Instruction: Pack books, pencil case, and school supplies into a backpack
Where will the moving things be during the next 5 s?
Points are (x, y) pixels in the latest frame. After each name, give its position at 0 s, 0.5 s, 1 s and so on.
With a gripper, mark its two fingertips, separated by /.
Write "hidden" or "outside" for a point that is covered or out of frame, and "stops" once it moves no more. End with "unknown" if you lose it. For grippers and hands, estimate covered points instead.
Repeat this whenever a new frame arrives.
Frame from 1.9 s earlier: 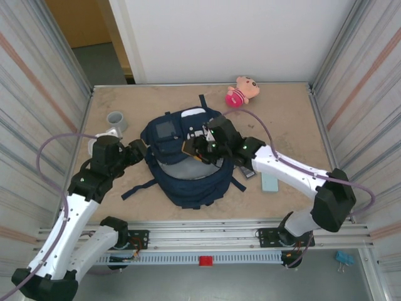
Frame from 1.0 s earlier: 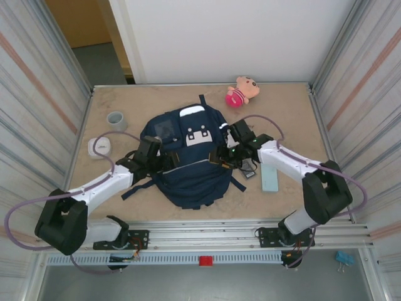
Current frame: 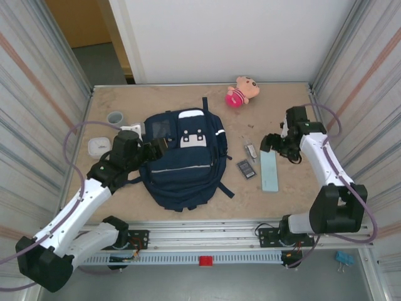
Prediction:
light blue pencil case: (269, 171) (269, 171) (271, 171) (271, 170) (271, 169) (271, 153) (268, 147) (266, 146) (259, 152) (253, 156) (250, 155)
robot's left gripper: (148, 145)/(163, 141) (150, 147)/(165, 144) (150, 147)/(165, 144) (150, 147)/(165, 144) (155, 145)/(169, 150) (175, 161)/(181, 179) (178, 164)/(180, 183) (173, 165)/(175, 177) (180, 140)/(180, 140) (174, 152)/(180, 171) (179, 154)/(181, 176)
robot's right gripper: (265, 149)/(283, 155) (261, 165)/(280, 171) (265, 164)/(284, 170) (262, 168)/(278, 173) (264, 169)/(278, 173) (266, 148)/(279, 153) (260, 146)/(272, 151) (260, 144)/(271, 149) (252, 145)/(261, 152) (246, 152)/(255, 160) (244, 152)/(253, 159)

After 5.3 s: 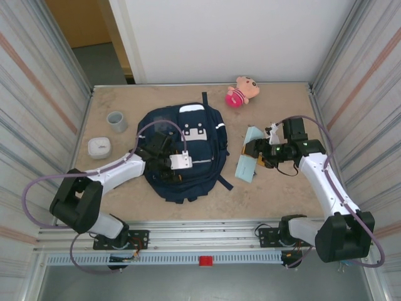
navy backpack: (182, 151) (185, 150) (190, 155) stops
light blue pencil case: (250, 154) (243, 157) (227, 164) (202, 163) (191, 160) (189, 159) hidden (172, 145) stops
robot's left gripper: (178, 157)/(180, 175) (179, 157)/(179, 157) (186, 144)/(186, 144) (186, 141)/(187, 141) (185, 138)/(185, 139) (185, 137)/(185, 138) (182, 134)/(183, 134) (175, 134)/(176, 134) stops
robot's right gripper: (243, 152)/(252, 158) (244, 151)/(253, 158) (228, 161)/(235, 170) (200, 152)/(209, 165) (196, 164)/(203, 174) (180, 162)/(185, 168) (175, 148)/(180, 155) (207, 147)/(216, 153) (246, 150)/(259, 153) (238, 167)/(255, 167) (238, 172)/(253, 171)

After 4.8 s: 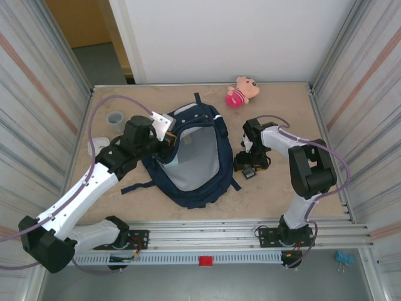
small dark rectangular box: (246, 169) (245, 168) (245, 167) (235, 161) (227, 156) hidden hidden hidden (190, 155) stops
robot's left gripper: (174, 135)/(174, 135) (173, 135)/(174, 135) (173, 135)/(174, 135) (173, 135)/(174, 135) (174, 135)/(174, 135) (174, 135)/(175, 135) (180, 137)/(181, 137) (180, 132)/(191, 137) (145, 146)/(157, 149) (156, 159)/(162, 168) (159, 156)/(161, 160)
robot's right gripper: (239, 171)/(255, 170) (238, 173)/(254, 171) (240, 170)/(252, 169) (240, 161)/(251, 161) (203, 162)/(213, 164) (194, 144)/(206, 150) (215, 141)/(225, 149) (200, 145)/(207, 154) (205, 130)/(205, 131) (204, 123)/(204, 125) (204, 123)/(204, 124)

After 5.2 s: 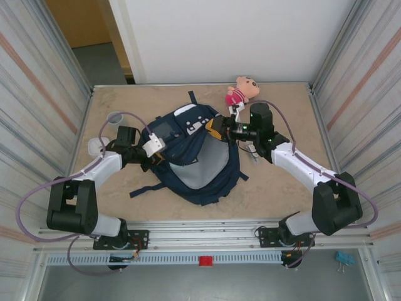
navy backpack: (194, 153) (194, 153) (194, 153) (194, 152) (194, 152) (194, 152) (193, 151) (191, 148) (188, 146) (185, 143) (185, 143)
robot's left gripper: (162, 156)/(162, 157) (161, 156)/(165, 163) (162, 157)/(165, 164) (164, 157)/(164, 157) (159, 154)/(163, 164) (160, 151)/(166, 165) (162, 156)/(163, 158) (164, 152)/(164, 153) (164, 152)/(164, 152) (151, 151)/(157, 159) (154, 155)/(158, 161)
robot's right gripper: (207, 125)/(208, 128) (211, 134)/(213, 136) (210, 127)/(211, 129) (212, 127)/(212, 130) (213, 127)/(214, 129) (212, 124)/(213, 126) (213, 127)/(216, 134) (209, 158)/(219, 168) (205, 156)/(205, 157) (203, 139)/(204, 140) (203, 137)/(203, 137)

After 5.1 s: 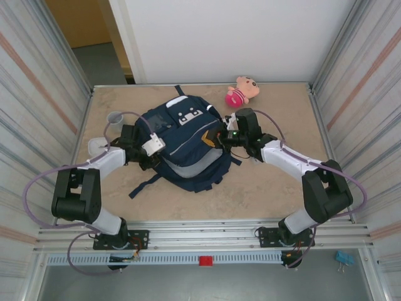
navy backpack: (185, 143) (187, 143) (187, 144) (187, 145) (188, 145) (193, 147) (195, 148) (196, 148) (197, 148) (199, 149) (201, 149)
robot's left gripper: (155, 154)/(158, 159) (161, 154)/(164, 159) (157, 155)/(160, 159) (158, 154)/(161, 159) (158, 155)/(161, 160) (162, 158)/(165, 165) (159, 156)/(164, 166) (165, 156)/(170, 167) (177, 164)/(177, 165) (165, 146)/(172, 162) (174, 146)/(174, 158)
robot's right gripper: (204, 137)/(204, 137) (206, 134)/(206, 135) (206, 136)/(206, 137) (205, 136)/(206, 136) (206, 135)/(206, 136) (213, 137)/(213, 137) (214, 140)/(214, 140) (213, 137)/(213, 137) (214, 134)/(214, 135) (220, 135)/(220, 135) (221, 142)/(221, 142)

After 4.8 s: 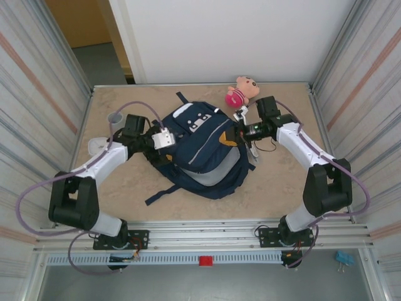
navy backpack: (200, 149) (202, 149) (198, 151) (195, 153) (194, 153) (189, 152) (185, 149) (185, 149) (186, 151) stops
robot's left gripper: (166, 135)/(171, 155) (176, 154)/(176, 154) (175, 163)/(175, 163) (178, 163)/(178, 163) (180, 164)/(180, 164) (175, 160)/(175, 160) (166, 156)/(171, 162) (146, 166)/(162, 164) (145, 159)/(160, 154) (157, 173)/(166, 163) (168, 170)/(169, 169)
robot's right gripper: (220, 140)/(220, 140) (228, 140)/(228, 140) (241, 127)/(249, 131) (202, 178)/(211, 176) (189, 168)/(199, 166) (196, 160)/(196, 160) (197, 165)/(198, 165) (194, 170)/(194, 170) (184, 179)/(184, 179) stops

